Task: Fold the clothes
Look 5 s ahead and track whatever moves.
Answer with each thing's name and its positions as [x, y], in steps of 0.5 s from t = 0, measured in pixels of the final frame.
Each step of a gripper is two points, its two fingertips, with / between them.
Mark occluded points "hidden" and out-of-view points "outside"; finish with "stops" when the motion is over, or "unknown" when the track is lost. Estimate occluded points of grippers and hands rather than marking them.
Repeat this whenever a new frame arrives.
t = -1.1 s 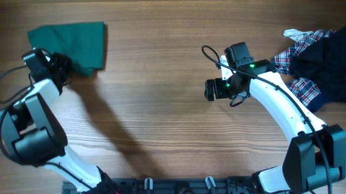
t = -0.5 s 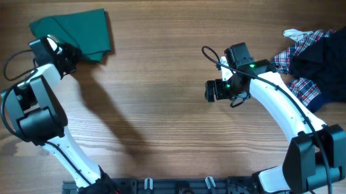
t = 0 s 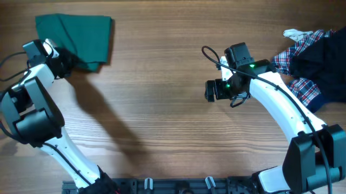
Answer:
folded green cloth: [75, 42] [74, 34] stops
robot's left gripper: [78, 58]/[78, 58] [76, 47]/[77, 47] [74, 39]/[74, 39] [75, 52]/[87, 36] [47, 44]/[63, 25] [61, 49]/[63, 46] [34, 18]/[52, 3] [113, 52]/[137, 56] [125, 83]/[155, 97] [134, 80]/[162, 91] [135, 77]/[163, 88]
robot's right gripper: [207, 96]/[231, 94] [207, 98]/[232, 96] [208, 99]/[232, 97] [208, 99]/[232, 97] [207, 96]/[231, 94] [207, 98]/[231, 96] [213, 92]/[239, 94] [236, 86]/[265, 95] [263, 105]/[294, 119] [273, 109]/[304, 124] [273, 110]/[304, 125]

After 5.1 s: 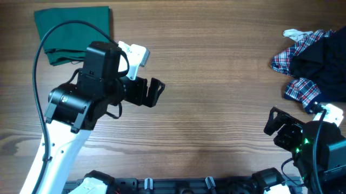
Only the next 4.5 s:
robot's left gripper: [135, 77]/[163, 88] [135, 77]/[163, 88] [135, 77]/[163, 88] [135, 77]/[163, 88] [135, 77]/[163, 88] [136, 66]/[163, 78] [105, 95]/[134, 105] [106, 99]/[134, 108] [101, 101]/[129, 107] [101, 101]/[129, 107]
robot's right gripper: [273, 110]/[304, 125] [292, 107]/[318, 127] [271, 92]/[292, 101] [260, 93]/[288, 97] [256, 96]/[282, 101] stops

